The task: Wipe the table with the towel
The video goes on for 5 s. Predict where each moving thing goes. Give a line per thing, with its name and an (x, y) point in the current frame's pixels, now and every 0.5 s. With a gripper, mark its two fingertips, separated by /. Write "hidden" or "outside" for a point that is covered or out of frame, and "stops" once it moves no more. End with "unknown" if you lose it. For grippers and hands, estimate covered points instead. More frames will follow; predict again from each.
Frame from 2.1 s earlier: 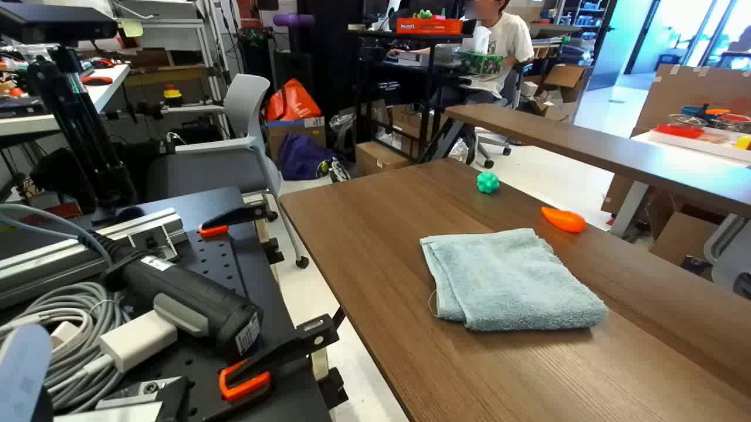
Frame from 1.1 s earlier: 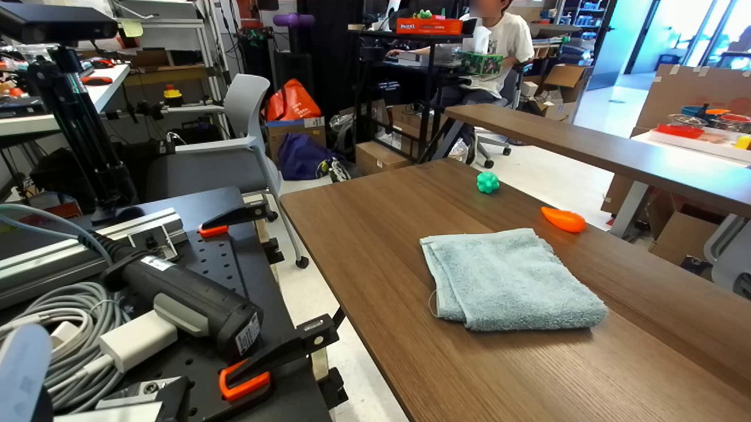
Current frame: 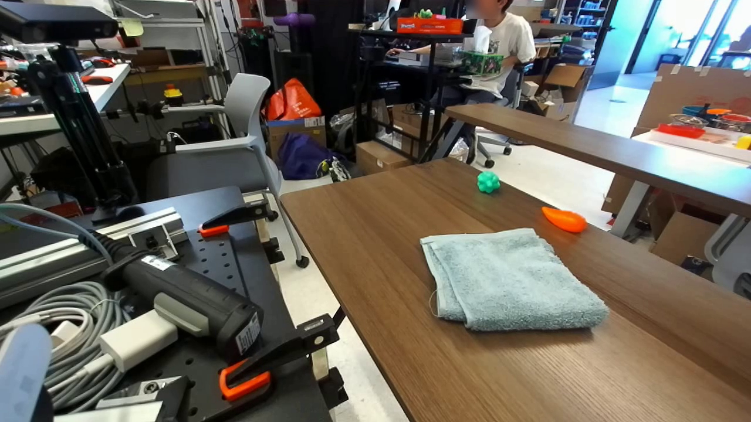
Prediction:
gripper: outside/(278, 16) (297, 218)/(310, 174) (300, 256)/(319, 201) (300, 256)/(319, 201) (328, 252)/(341, 196) (383, 258)/(398, 195) (396, 239)/(400, 181) (442, 256)/(428, 207) (459, 258)/(449, 211) (505, 269)/(499, 226) (498, 280)/(495, 237)

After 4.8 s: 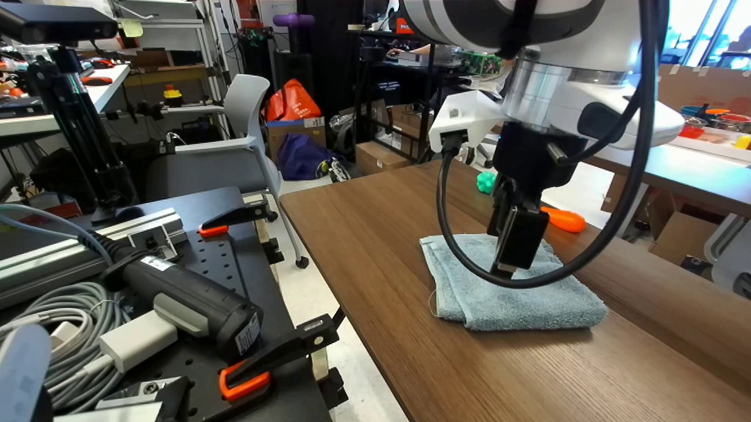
light blue towel: (512, 281) (512, 282) (523, 288) (573, 315) (614, 335) (643, 345) (671, 355) (590, 370) (508, 385) (487, 318) (489, 270)
gripper: (497, 280)/(494, 238) (500, 285)/(499, 244) (513, 308)/(518, 271) (519, 316)/(531, 283) (606, 385)/(637, 353) (649, 384)/(697, 360) (642, 392)/(659, 351) outside/(641, 393) outside/(492, 372) (449, 323)/(434, 284) (497, 306)/(494, 269)

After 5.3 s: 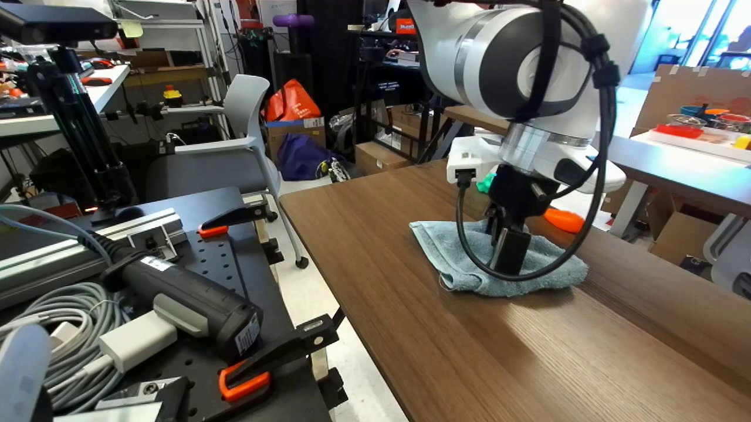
light blue towel: (498, 258) (465, 274) (433, 289) (399, 278) (363, 249) (363, 228) (387, 215) (401, 212) (399, 191) (403, 181) (442, 205)
gripper: (487, 288)/(483, 255) (460, 256)/(455, 228) (447, 291)/(428, 254) (412, 329)/(387, 284) (372, 277)/(357, 248) (354, 245)/(343, 222) (389, 233)/(383, 209) (400, 237)/(398, 212) (398, 212)/(399, 188) (397, 188)/(397, 165) (442, 231)/(446, 204)

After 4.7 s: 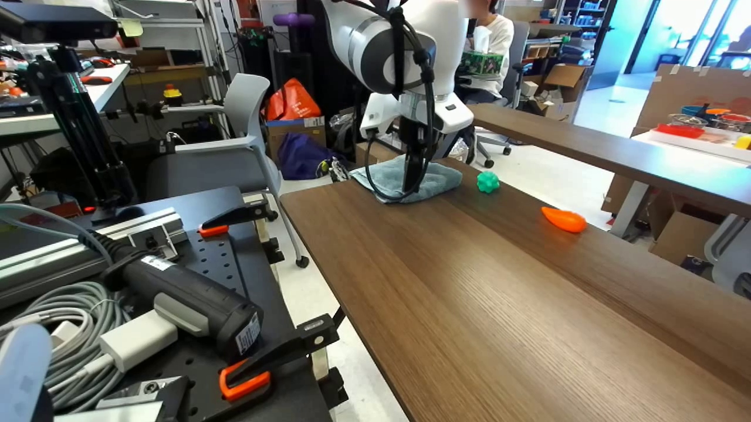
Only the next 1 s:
light blue towel: (406, 181) (461, 218) (455, 244)
gripper: (408, 197)/(409, 173) (456, 245)/(463, 217) (449, 267)/(458, 238)

